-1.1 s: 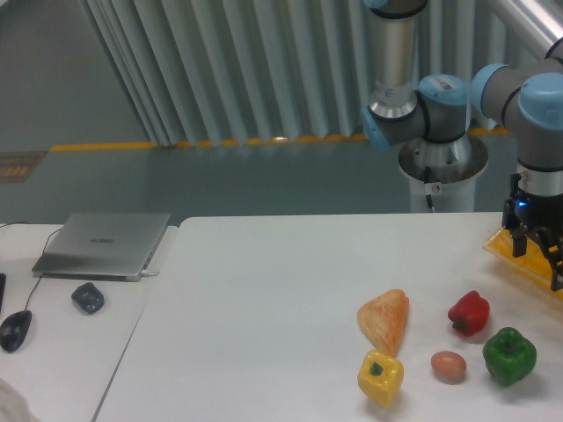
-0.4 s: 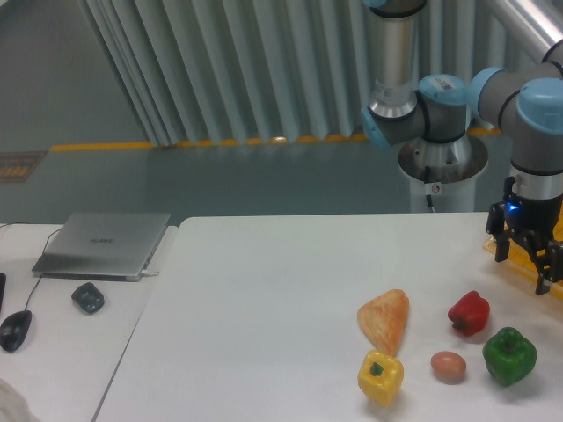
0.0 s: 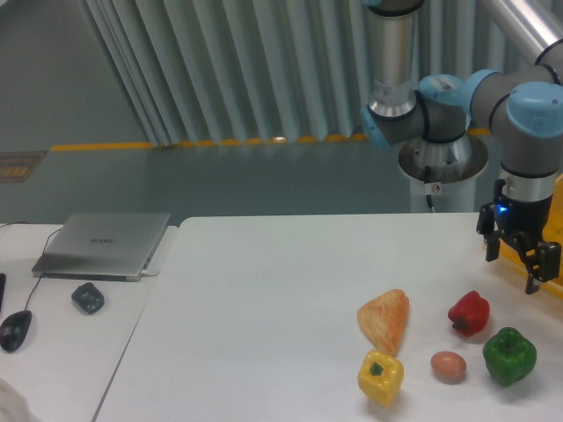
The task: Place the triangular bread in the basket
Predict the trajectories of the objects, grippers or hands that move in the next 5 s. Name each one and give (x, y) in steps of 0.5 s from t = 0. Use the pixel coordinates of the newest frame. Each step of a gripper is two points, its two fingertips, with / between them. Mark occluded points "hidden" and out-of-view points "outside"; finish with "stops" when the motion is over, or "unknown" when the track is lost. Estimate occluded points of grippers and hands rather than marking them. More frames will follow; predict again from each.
triangular bread: (384, 320) (384, 320) (384, 320) (384, 320) (384, 320) (384, 320) (388, 315) (415, 296) (471, 270) hidden hidden
gripper: (533, 290)/(494, 260) (505, 289)/(467, 261) (429, 309)/(395, 281) (404, 326)/(374, 297) (404, 331)/(377, 302) (402, 332)/(379, 307) (395, 323)/(389, 317) (418, 291)/(415, 288) (474, 267)/(471, 264) outside/(561, 244) outside

